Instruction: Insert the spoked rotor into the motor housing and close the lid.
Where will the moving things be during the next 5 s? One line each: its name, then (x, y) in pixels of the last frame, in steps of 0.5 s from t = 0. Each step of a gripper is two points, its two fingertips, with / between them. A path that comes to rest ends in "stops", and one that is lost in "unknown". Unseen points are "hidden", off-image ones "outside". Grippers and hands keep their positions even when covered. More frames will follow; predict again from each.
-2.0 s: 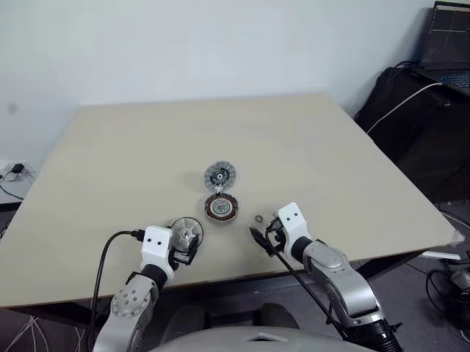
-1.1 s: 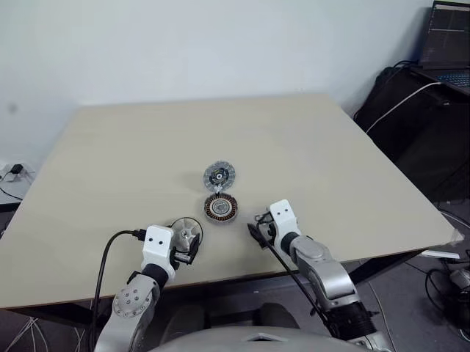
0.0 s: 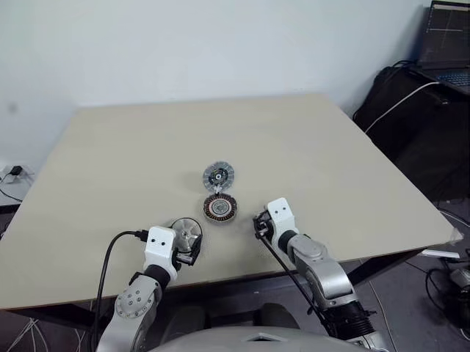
small metal ring: (256, 217) (224, 206) (218, 206) (217, 207) (216, 207) hidden (214, 206) (215, 206) (215, 207) (216, 207) hidden
right gripper: (253, 219)/(258, 216) (223, 208)/(228, 204) (217, 208)/(221, 204) (215, 209)/(220, 205) (214, 209)/(219, 205) (209, 210)/(213, 205) (212, 208)/(217, 204) (214, 208)/(218, 204) (214, 209)/(218, 205) (214, 208)/(219, 205) (208, 210)/(223, 199)

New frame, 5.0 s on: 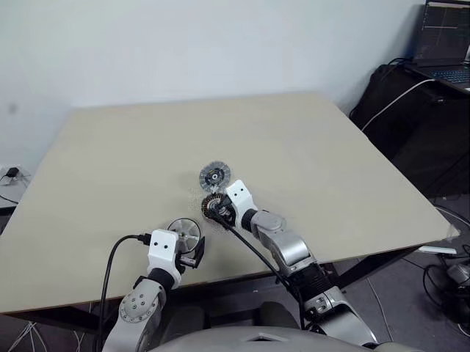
right gripper: (208, 210)/(223, 199) (209, 208)/(220, 201) (211, 206)/(217, 202) (207, 205)/(213, 200) (207, 205)/(213, 200) (207, 203)/(213, 199) (206, 203)/(212, 199) (208, 208)/(213, 203) (209, 203)/(214, 199) (215, 208)/(218, 204) (214, 208)/(217, 203)

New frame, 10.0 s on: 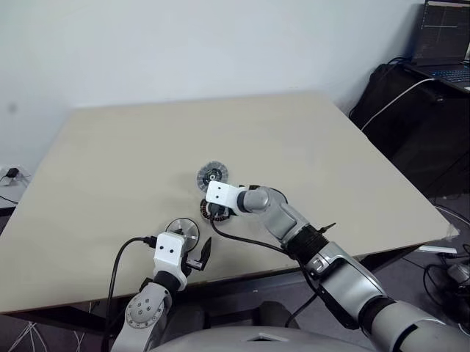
right gripper: (213, 207)/(215, 202) (215, 207)/(217, 202) (212, 206)/(215, 202) (212, 207)/(216, 200) (211, 209)/(217, 198) (212, 208)/(219, 195) (211, 211)/(218, 199) (210, 212)/(218, 199) (208, 211)/(216, 199) (206, 209)/(214, 197) (206, 205)/(214, 193)

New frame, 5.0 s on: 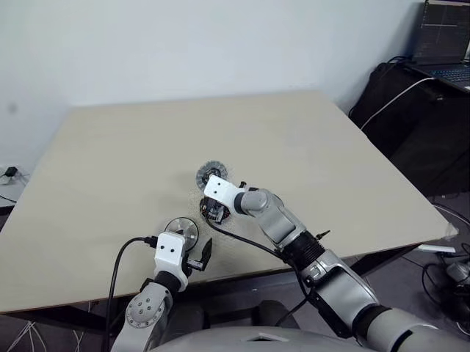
right gripper: (206, 205)/(214, 193) (207, 200)/(216, 189) (213, 211)/(224, 199) (217, 210)/(227, 198) (211, 208)/(221, 196) (204, 208)/(214, 196) (206, 210)/(216, 198) (211, 211)/(220, 199) (211, 211)/(220, 199) (208, 210)/(217, 199) (206, 213)/(215, 201)

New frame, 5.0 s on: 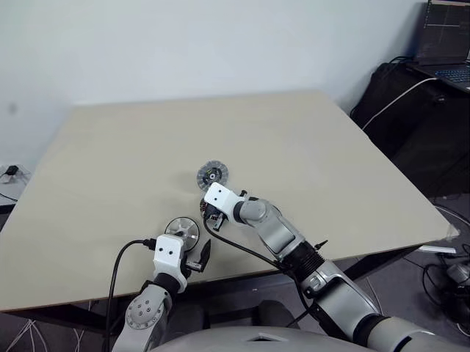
left gripper: (178, 233)/(211, 239) (147, 228)/(178, 224) (156, 232)/(186, 228) (157, 234)/(186, 230) (158, 232)/(187, 229) (159, 232)/(189, 230) (159, 234)/(188, 231) stops
right gripper: (206, 213)/(215, 201) (231, 214)/(241, 202) (235, 206)/(245, 195) (217, 210)/(227, 199) (216, 210)/(225, 199) (212, 207)/(222, 197) (213, 205)/(223, 195) (216, 204)/(226, 193) (217, 207)/(227, 197) (218, 211)/(228, 201) (216, 208)/(225, 197)

